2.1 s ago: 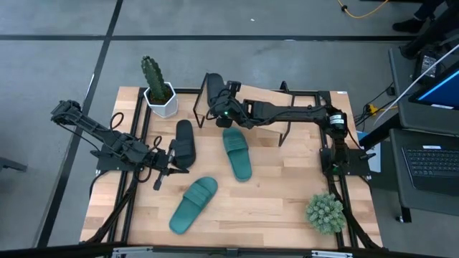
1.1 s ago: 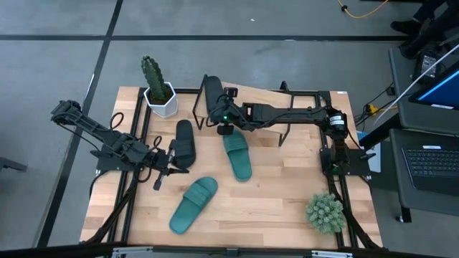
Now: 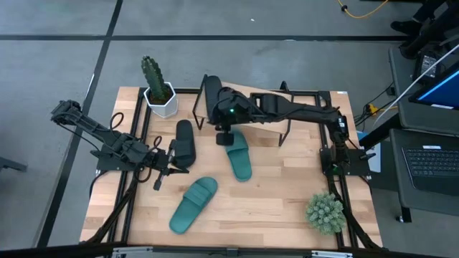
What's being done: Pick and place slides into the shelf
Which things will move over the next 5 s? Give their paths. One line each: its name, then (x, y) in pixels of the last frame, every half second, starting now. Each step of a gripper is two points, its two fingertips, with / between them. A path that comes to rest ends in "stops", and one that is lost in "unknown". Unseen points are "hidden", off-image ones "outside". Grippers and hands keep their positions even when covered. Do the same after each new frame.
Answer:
robot's left gripper: (189, 172)/(189, 172) (186, 177)/(186, 177) (194, 158)/(194, 158) (216, 128)/(216, 128) (226, 121)/(226, 122) (219, 114)/(221, 121) (218, 107)/(219, 114) (218, 105)/(219, 112) (217, 102)/(219, 109) (216, 101)/(217, 105) (216, 103)/(216, 103)
robot's right gripper: (208, 123)/(209, 116) (210, 125)/(211, 119) (240, 144)/(241, 138) (255, 145)/(255, 139) (255, 142)/(256, 136) (255, 142)/(256, 137) stops

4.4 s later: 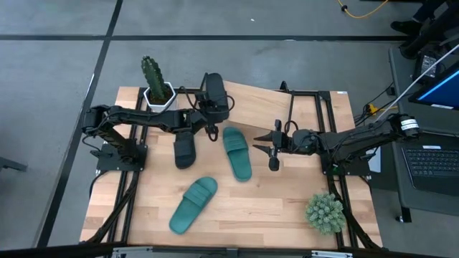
black slide sandal: (217, 97) (218, 100) (219, 102) (219, 104) (214, 102) (212, 101) (212, 101) (211, 102) stops
robot's left gripper: (216, 101)/(218, 107) (216, 103)/(216, 103) (221, 106)/(221, 106) (217, 107)/(217, 107) (213, 106)/(213, 106) (210, 108)/(210, 108) (209, 108)/(209, 108) (209, 109)/(209, 109) (209, 110)/(209, 110) (208, 112)/(208, 113) (207, 112)/(207, 113)

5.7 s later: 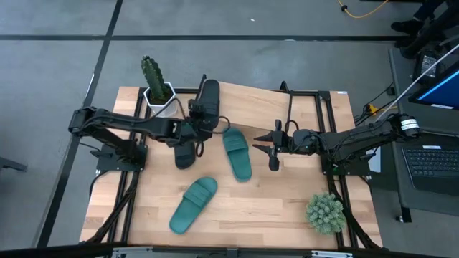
robot's left gripper: (206, 110)/(206, 114) (199, 110)/(200, 115) (188, 136)/(188, 141) (185, 147)/(185, 152) (180, 156)/(181, 161) (180, 158)/(181, 163) (180, 163)/(180, 165) (179, 158)/(179, 160) (179, 157)/(179, 159) stops
robot's right gripper: (253, 145)/(254, 140) (253, 145)/(254, 140) (253, 145)/(254, 140) (253, 145)/(254, 140) (253, 155)/(254, 149) stops

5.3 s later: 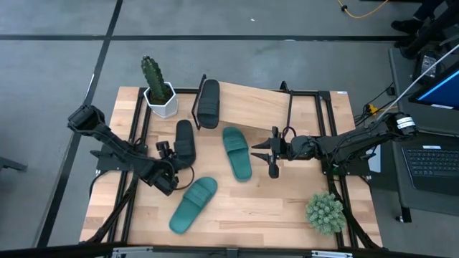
robot's left gripper: (178, 153)/(180, 161) (181, 150)/(183, 157) (184, 152)/(185, 159) (185, 149)/(186, 156) (185, 149)/(186, 154) (184, 145)/(186, 151) (185, 147)/(185, 149) (184, 150)/(184, 151) (189, 154)/(190, 154) (197, 155)/(197, 156) (197, 154)/(197, 155)

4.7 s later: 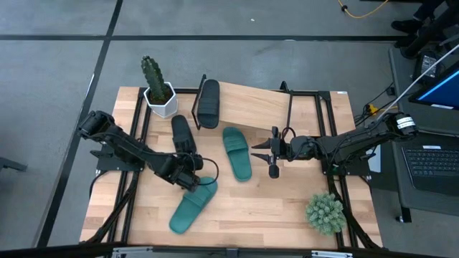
robot's left gripper: (197, 153)/(197, 154) (197, 154)/(197, 155) (197, 153)/(197, 153) (196, 151)/(197, 153) (193, 146)/(196, 154) (194, 145)/(196, 154) (196, 144)/(199, 153) (189, 149)/(191, 157) (185, 156)/(188, 165) stops

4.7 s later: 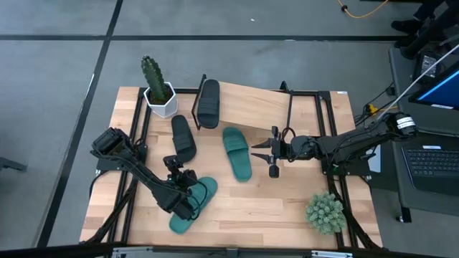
black slide sandal: (184, 139) (184, 139) (184, 139) (184, 139) (184, 139) (184, 139) (185, 144) (188, 153) (195, 153) (209, 138) (223, 123)
robot's left gripper: (184, 161)/(187, 169) (180, 154)/(183, 162) (183, 150)/(185, 157) (181, 144)/(184, 151) (184, 141)/(187, 148) (183, 137)/(185, 144) (183, 143)/(183, 143) (186, 153)/(186, 153) (190, 168)/(190, 168) (203, 159)/(203, 159) (218, 130)/(218, 130)

